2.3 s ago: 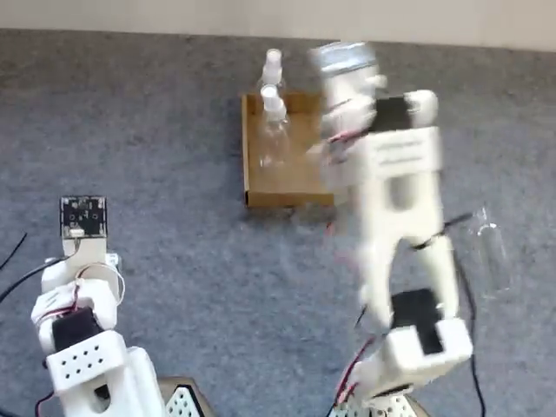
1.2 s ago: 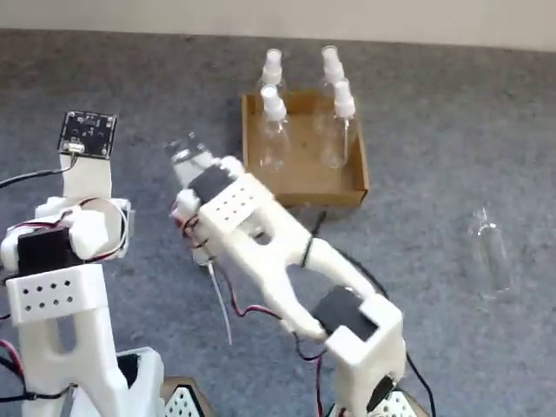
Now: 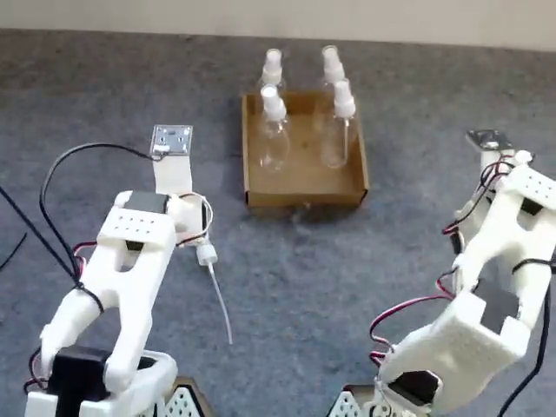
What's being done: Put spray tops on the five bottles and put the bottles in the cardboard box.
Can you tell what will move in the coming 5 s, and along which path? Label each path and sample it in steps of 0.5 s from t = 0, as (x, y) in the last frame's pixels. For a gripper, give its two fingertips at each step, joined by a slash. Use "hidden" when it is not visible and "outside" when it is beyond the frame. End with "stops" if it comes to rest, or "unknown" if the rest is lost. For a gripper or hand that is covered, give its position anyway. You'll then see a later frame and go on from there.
white spray top with tube: (213, 279) (213, 279) (209, 281) (196, 285) (193, 286) (193, 286) (193, 286) (193, 286) (192, 252) (190, 195) (189, 139)
clear plastic bottle: (490, 254) (490, 254) (490, 254) hidden hidden hidden hidden hidden hidden hidden (295, 211)
left gripper: (170, 236)/(207, 240) (184, 246)/(216, 248) (193, 248)/(213, 250) (193, 248)/(210, 252) (193, 248)/(209, 252) (193, 248)/(209, 252) (193, 248)/(209, 252) (193, 248)/(209, 252) (190, 211)/(209, 215) (185, 148)/(209, 154) (180, 86)/(208, 92)
right gripper: (457, 252)/(497, 255) (476, 247)/(513, 247) (476, 247)/(513, 247) (466, 252)/(508, 254) (465, 251)/(507, 253) (467, 242)/(507, 243) (466, 240)/(506, 240) (464, 244)/(504, 245) (419, 238)/(459, 236) (346, 224)/(386, 216) (274, 210)/(313, 196)

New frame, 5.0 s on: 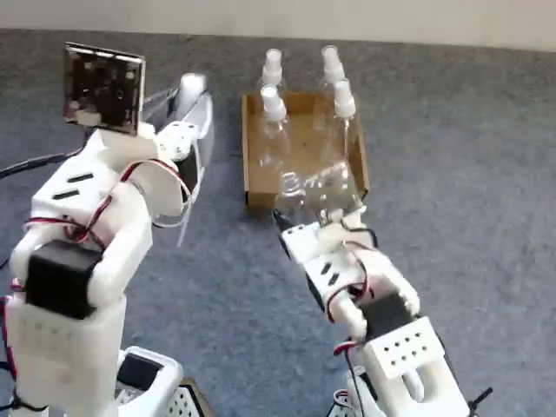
white spray top with tube: (189, 139) (260, 116) (300, 111) (294, 132) (288, 152) (283, 187) (283, 198) (289, 197) (296, 191) (297, 187) (298, 185)
clear plastic bottle: (295, 211) (287, 221) (284, 227) (287, 227) (290, 226) (291, 227) (292, 228) (297, 224) (300, 220) stops
left gripper: (180, 86)/(208, 92) (255, 62)/(286, 70) (298, 58)/(329, 67) (291, 83)/(321, 92) (285, 108)/(313, 117) (278, 149)/(304, 157) (277, 163)/(303, 171) (279, 172)/(305, 181) (280, 172)/(307, 182) (280, 149)/(308, 158) (280, 142)/(308, 151)
right gripper: (274, 210)/(313, 196) (262, 217)/(304, 199) (256, 221)/(300, 199) (259, 222)/(302, 197) (262, 222)/(304, 196) (263, 223)/(305, 196) (266, 223)/(308, 197) (271, 218)/(314, 195) (274, 213)/(319, 193) stops

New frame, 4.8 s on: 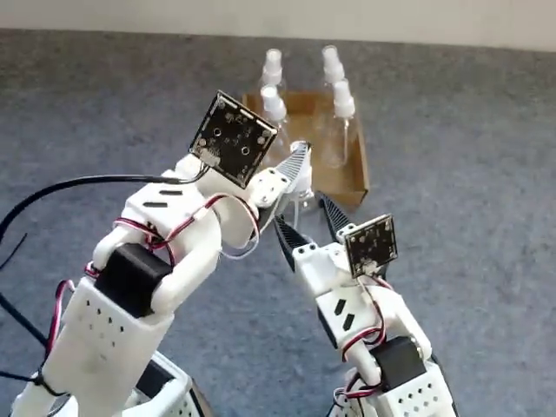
white spray top with tube: (298, 185) (298, 184) (298, 183) (300, 182) (313, 180) (293, 173) (265, 164) (237, 156) (312, 133) (336, 130) (326, 141)
clear plastic bottle: (300, 218) (300, 218) (300, 218) (300, 217) (313, 213) (296, 206) (270, 197) (244, 189) (312, 157) (333, 150) (324, 159)
left gripper: (280, 136)/(308, 144) (280, 153)/(307, 162) (263, 97)/(297, 107) (274, 132)/(301, 139) (243, 135)/(274, 143) (231, 153)/(263, 170) (224, 175)/(257, 202) (217, 196)/(250, 235) (206, 203)/(248, 226) (201, 205)/(245, 222) (200, 204)/(243, 221)
right gripper: (274, 211)/(319, 192) (274, 211)/(319, 191) (274, 208)/(319, 190) (274, 208)/(318, 192) (287, 201)/(333, 188) (269, 196)/(315, 182) (244, 191)/(288, 174) (219, 186)/(261, 167) (289, 146)/(331, 136) (312, 136)/(353, 130) (304, 147)/(344, 140)

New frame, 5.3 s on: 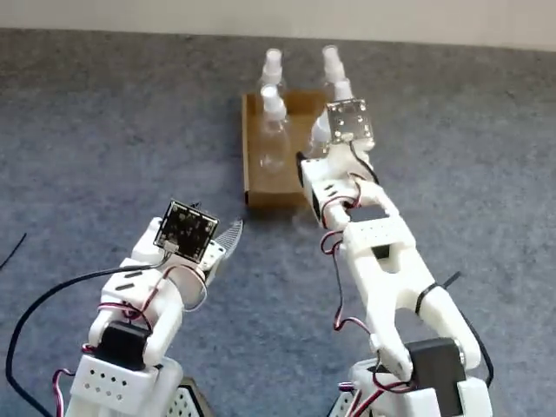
left gripper: (200, 203)/(242, 220) (200, 203)/(242, 220) (200, 203)/(242, 220) (200, 203)/(242, 220) (200, 203)/(242, 220) (186, 203)/(229, 216) (130, 209)/(179, 213) (135, 250)/(177, 256) (140, 264)/(170, 270) (146, 278)/(163, 285) (148, 283)/(160, 291)
right gripper: (299, 154)/(339, 146) (302, 154)/(345, 147) (305, 153)/(352, 149) (305, 152)/(354, 148) (311, 150)/(360, 145) (340, 158)/(380, 157) (352, 217)/(367, 215) (350, 246)/(362, 242) (374, 266)/(387, 264) (399, 286)/(411, 287) (408, 294)/(421, 295)

